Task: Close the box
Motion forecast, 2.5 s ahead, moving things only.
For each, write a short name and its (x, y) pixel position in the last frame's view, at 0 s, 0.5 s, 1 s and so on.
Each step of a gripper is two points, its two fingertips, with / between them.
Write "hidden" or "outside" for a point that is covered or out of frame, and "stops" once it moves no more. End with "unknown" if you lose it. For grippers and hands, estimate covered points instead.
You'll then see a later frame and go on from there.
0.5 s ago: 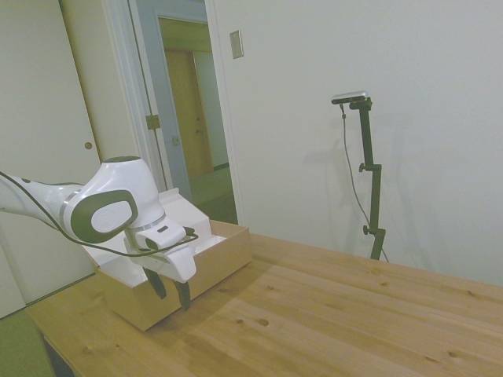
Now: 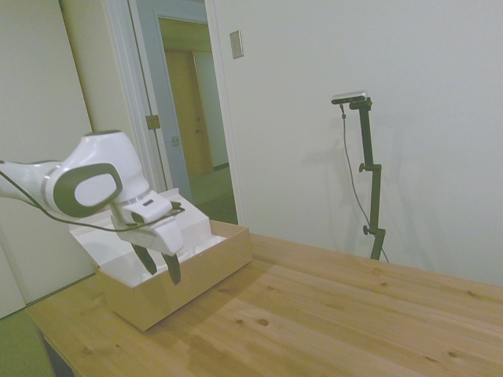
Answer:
gripper: (179, 279)/(157, 271) (144, 224)/(121, 224) (109, 203)/(84, 208) (109, 198)/(86, 207) (118, 207)/(98, 219) (142, 197)/(123, 208)

